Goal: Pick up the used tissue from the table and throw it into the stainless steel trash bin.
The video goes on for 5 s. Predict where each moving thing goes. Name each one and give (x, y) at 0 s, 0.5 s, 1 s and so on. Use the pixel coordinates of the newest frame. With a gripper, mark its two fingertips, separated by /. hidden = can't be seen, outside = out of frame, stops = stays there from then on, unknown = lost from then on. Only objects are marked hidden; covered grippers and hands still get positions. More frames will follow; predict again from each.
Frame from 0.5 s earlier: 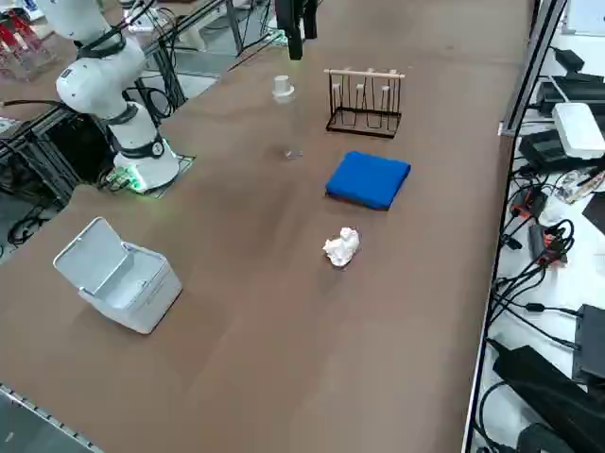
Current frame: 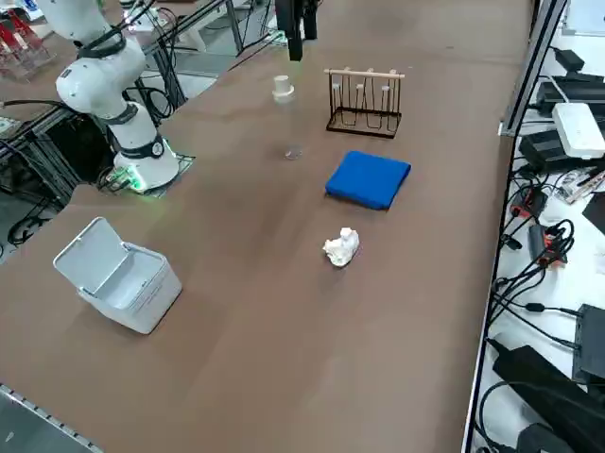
crumpled white tissue: (341, 247) (341, 247) (341, 247) (341, 247) (341, 247) (341, 248) (340, 248) (322, 228) (290, 216) (218, 230) (147, 244)
gripper: (297, 60)/(312, 41) (331, 112)/(338, 90) (361, 185)/(350, 161) (363, 229)/(342, 209) (358, 242)/(335, 222) (357, 250)/(334, 230) (355, 258)/(339, 244) (346, 242)/(342, 239) (300, 214)/(296, 210) (204, 227)/(201, 222) (134, 244)/(132, 238)

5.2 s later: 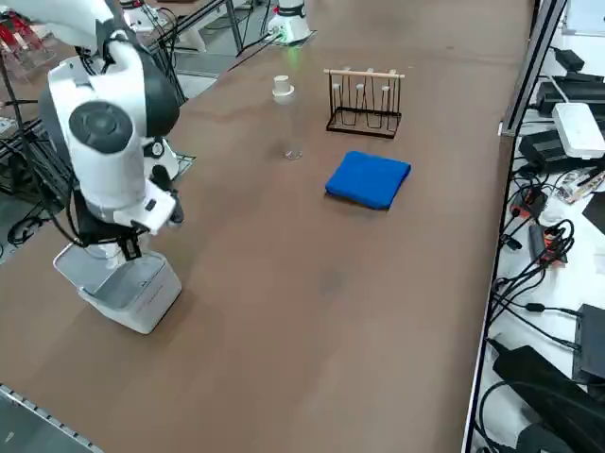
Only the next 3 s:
gripper: (128, 254)/(126, 247) (126, 279)/(120, 256) (142, 276)/(131, 239) (238, 189)/(222, 158) (302, 117)/(296, 91) (311, 67)/(322, 44) (292, 43)/(311, 23)

